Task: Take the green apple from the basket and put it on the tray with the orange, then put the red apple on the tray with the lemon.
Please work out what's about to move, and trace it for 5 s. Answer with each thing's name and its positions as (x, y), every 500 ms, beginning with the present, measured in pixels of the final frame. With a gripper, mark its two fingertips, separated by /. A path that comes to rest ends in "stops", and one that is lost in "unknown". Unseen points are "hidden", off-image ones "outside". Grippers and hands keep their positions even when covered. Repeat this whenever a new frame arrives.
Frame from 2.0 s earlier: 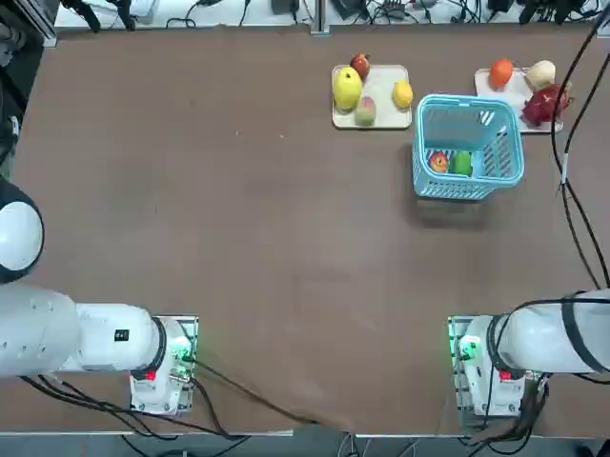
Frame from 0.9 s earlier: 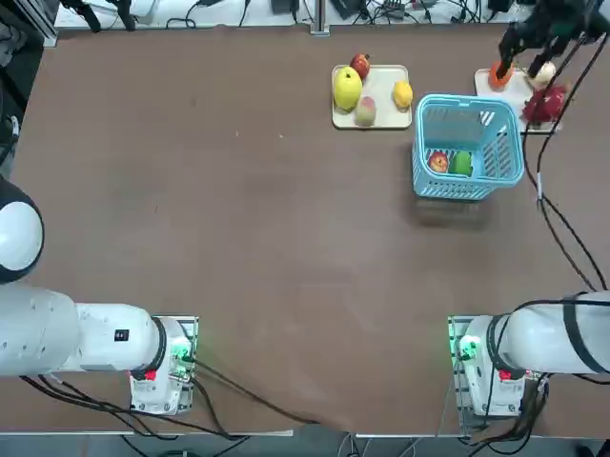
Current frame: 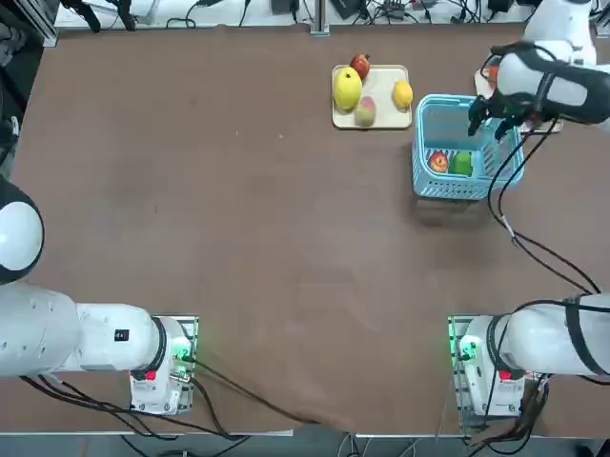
green apple: (460, 165) (460, 165) (460, 165) (460, 165) (461, 164) (462, 164) (480, 134) (514, 91) (515, 85) (514, 94) (512, 105)
right gripper: (471, 134)/(498, 138) (457, 149)/(482, 152) (452, 155)/(476, 157) (451, 159)/(474, 162) (452, 162)/(473, 164) (454, 161)/(473, 164) (471, 133)/(492, 136) (504, 89)/(529, 92) (506, 84)/(528, 86) (504, 91)/(524, 97) (502, 97)/(522, 105)

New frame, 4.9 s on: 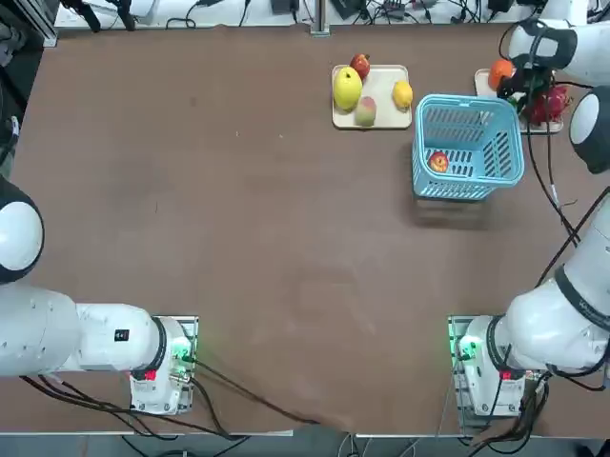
right gripper: (501, 100)/(519, 109) (506, 87)/(528, 93) (514, 74)/(540, 75) (511, 66)/(541, 70) (480, 92)/(509, 100) (465, 123)/(492, 128) (449, 154)/(474, 156) (442, 158)/(466, 161) (439, 159)/(463, 165) (437, 157)/(460, 167) (431, 154)/(454, 167)

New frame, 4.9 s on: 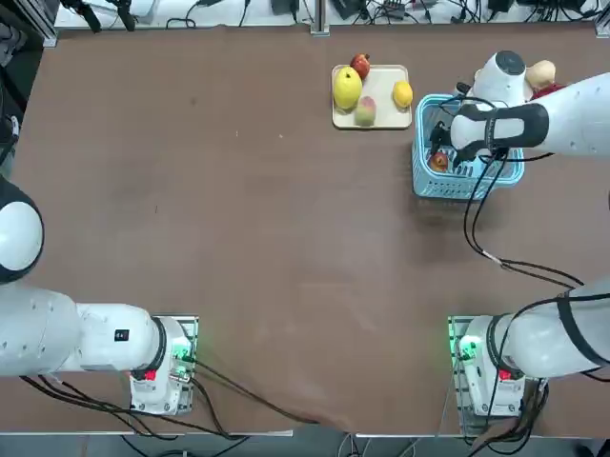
red apple: (438, 163) (438, 163) (438, 163) (438, 162) (438, 162) (438, 162) (438, 162) (446, 157) (460, 135) (461, 95) (432, 74)
right gripper: (432, 154)/(455, 167) (430, 154)/(453, 167) (429, 154)/(452, 167) (428, 157)/(450, 168) (428, 158)/(449, 168) (428, 158)/(449, 168) (428, 158)/(449, 168) (435, 151)/(457, 161) (449, 127)/(474, 136) (450, 87)/(477, 96) (422, 65)/(446, 77)

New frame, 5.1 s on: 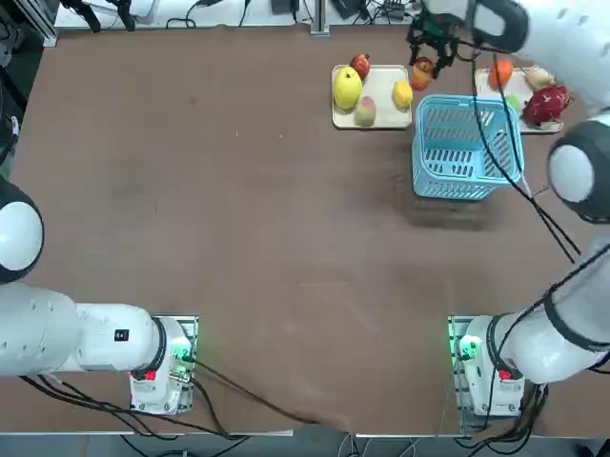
red apple: (421, 74) (395, 87) (392, 92) (390, 95) (390, 96) (390, 96) (388, 93) (384, 88) (385, 92) stops
right gripper: (411, 65)/(435, 77) (386, 78)/(406, 90) (383, 83)/(402, 96) (382, 86)/(400, 100) (381, 87)/(399, 102) (381, 87)/(399, 101) (379, 84)/(398, 99) (377, 77)/(394, 94) (377, 79)/(394, 97) (384, 71)/(403, 88) (393, 59)/(415, 74)

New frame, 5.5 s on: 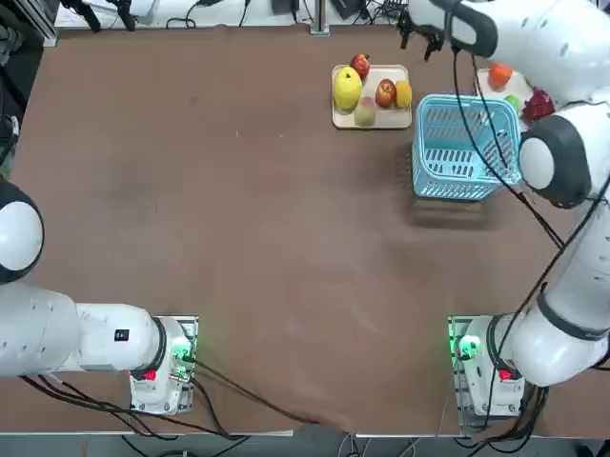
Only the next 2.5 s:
right gripper: (402, 48)/(426, 60) (446, 35)/(474, 39) (471, 24)/(502, 27) (482, 15)/(511, 23) (522, 22)/(557, 17) (523, 33)/(559, 27)

